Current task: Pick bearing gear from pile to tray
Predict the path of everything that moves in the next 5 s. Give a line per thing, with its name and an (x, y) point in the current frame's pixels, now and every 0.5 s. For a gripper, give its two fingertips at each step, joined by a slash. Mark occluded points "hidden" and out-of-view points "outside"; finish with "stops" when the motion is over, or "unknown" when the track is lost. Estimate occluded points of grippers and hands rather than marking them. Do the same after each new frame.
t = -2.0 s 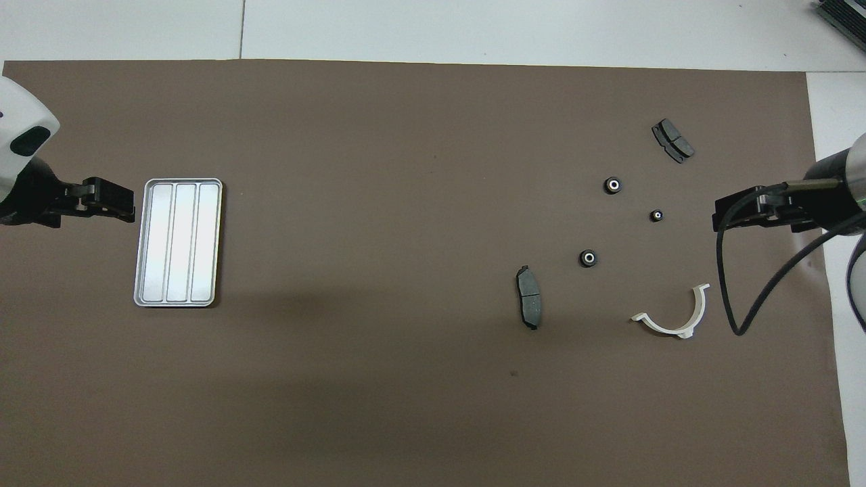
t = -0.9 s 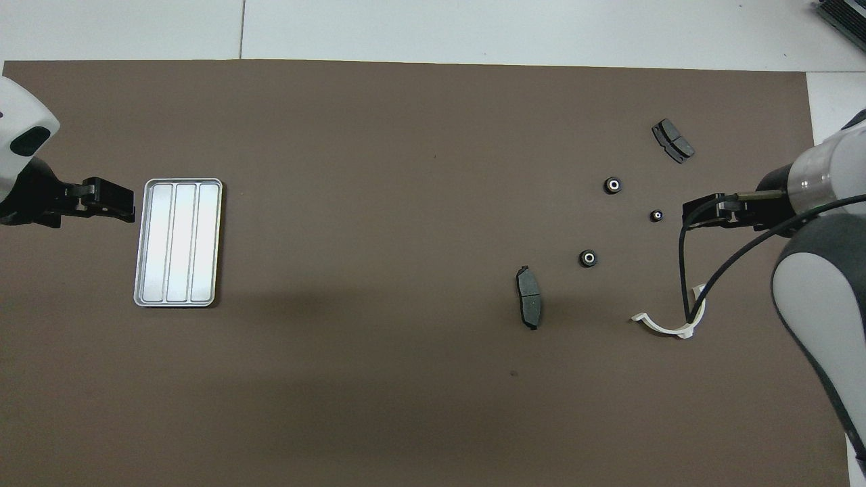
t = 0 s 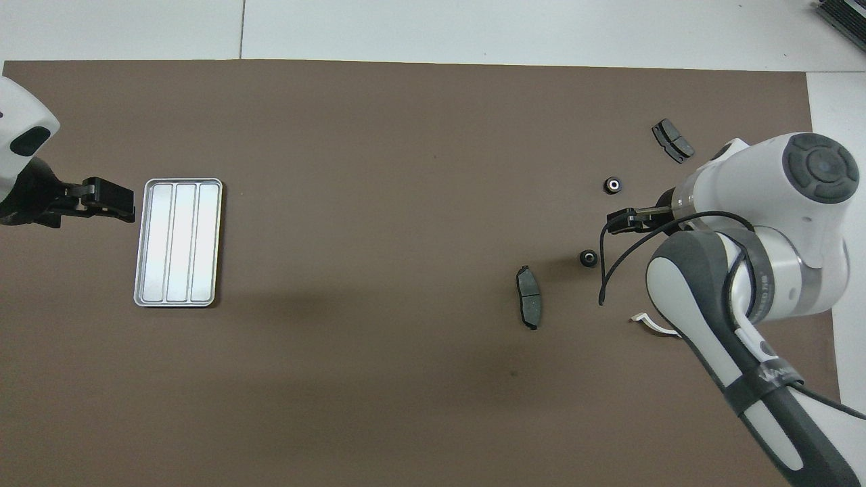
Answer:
robot's right gripper: (668, 224)/(616, 226) (632, 237)/(585, 240) (614, 250)/(569, 252) (607, 253)/(569, 256) (604, 254)/(570, 256) (603, 251)/(575, 252) (596, 250)/(580, 251) (578, 234)/(561, 234) (491, 235)/(473, 233) (412, 239)/(395, 236) (385, 249)/(367, 247)

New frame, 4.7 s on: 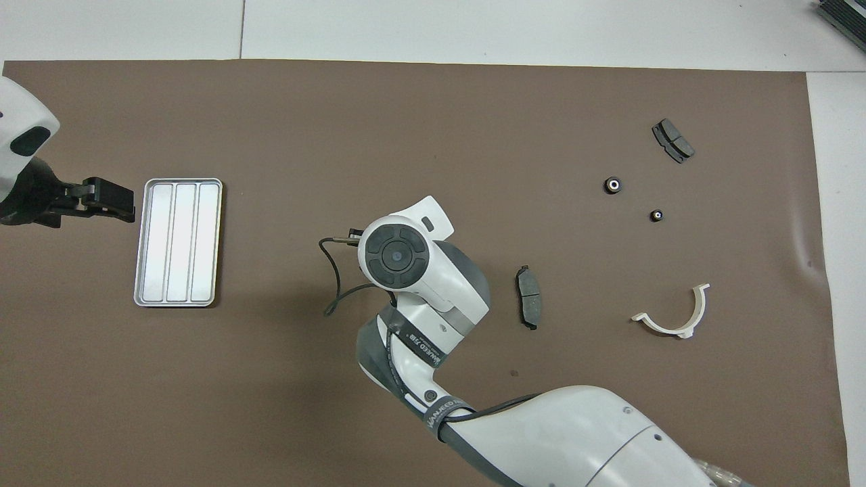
black bearing gear: hidden hidden (372, 257) (372, 257) hidden hidden hidden hidden hidden hidden (155, 250)
robot's left gripper: (126, 212)/(55, 218) (133, 211)/(61, 216) (212, 198)/(145, 211) (347, 197)/(290, 210) (392, 220)/(344, 227) (393, 247)/(349, 251) (381, 252)/(362, 254) (372, 246)/(355, 248) (250, 190)/(232, 193) (161, 230)/(142, 230) (163, 246)/(143, 246)
robot's right gripper: (397, 241)/(380, 238) (386, 251)/(365, 248) (421, 233)/(374, 224) (538, 200)/(487, 192) (626, 197)/(575, 197) (675, 198)/(627, 201) (681, 212)/(636, 214) (673, 214)/(645, 215) (674, 213)/(649, 213) (668, 207)/(656, 207) (609, 196)/(597, 195)

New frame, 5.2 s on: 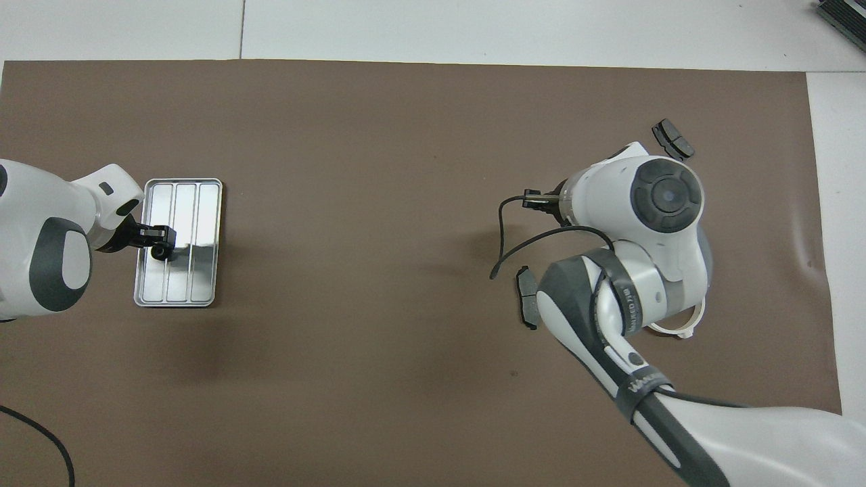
small black bearing gear: hidden hidden hidden hidden (387, 249) (387, 249) hidden hidden hidden hidden (176, 211)
robot's left gripper: (168, 239)/(139, 238) (240, 199)/(193, 198) (318, 206)/(273, 210) (335, 185)/(292, 191) (383, 206)/(347, 209) (401, 232)/(369, 233) (395, 241)/(376, 242) (387, 238)/(375, 239) (306, 180)/(293, 182) (189, 185)/(177, 186) (188, 205)/(165, 205)
robot's right gripper: (554, 205)/(542, 203) (451, 219)/(439, 216) (401, 243)/(390, 241) (423, 237)/(383, 229) (515, 204)/(466, 194) (603, 183)/(554, 180) (636, 168)/(589, 168) (637, 172)/(592, 171) (624, 177)/(598, 177) (622, 168)/(605, 169) (537, 178)/(520, 175)

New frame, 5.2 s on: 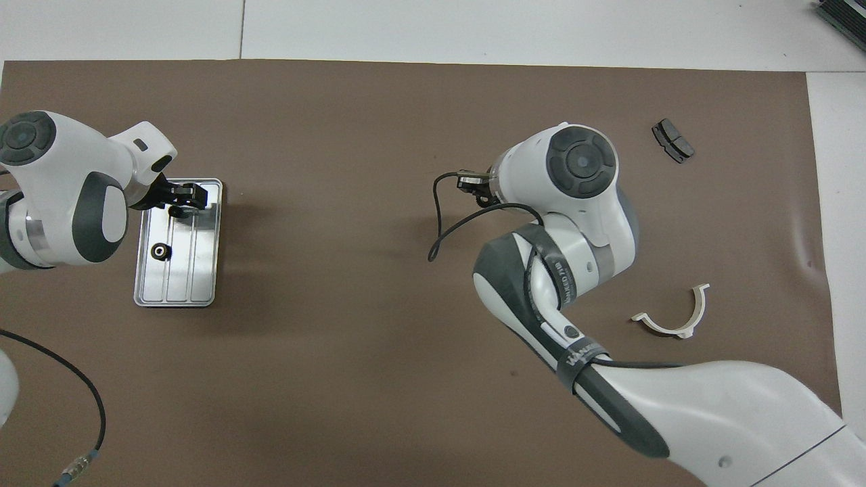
black bearing gear: hidden hidden hidden (394, 260) (394, 260) (394, 260) hidden hidden hidden hidden (202, 248)
robot's left gripper: (197, 201)/(162, 201) (240, 169)/(189, 171) (285, 165)/(235, 172) (336, 169)/(288, 177) (399, 215)/(351, 217) (406, 251)/(370, 251) (403, 258)/(379, 258) (400, 260)/(382, 259) (340, 200)/(322, 203) (207, 188)/(188, 191) (207, 237)/(180, 239)
robot's right gripper: (502, 190)/(485, 187) (425, 236)/(408, 233) (407, 251)/(387, 249) (461, 220)/(413, 210) (577, 210)/(523, 199) (692, 212)/(627, 206) (752, 203)/(680, 199) (761, 209)/(690, 204) (772, 211)/(699, 205) (785, 224)/(711, 217) (786, 225)/(712, 218)

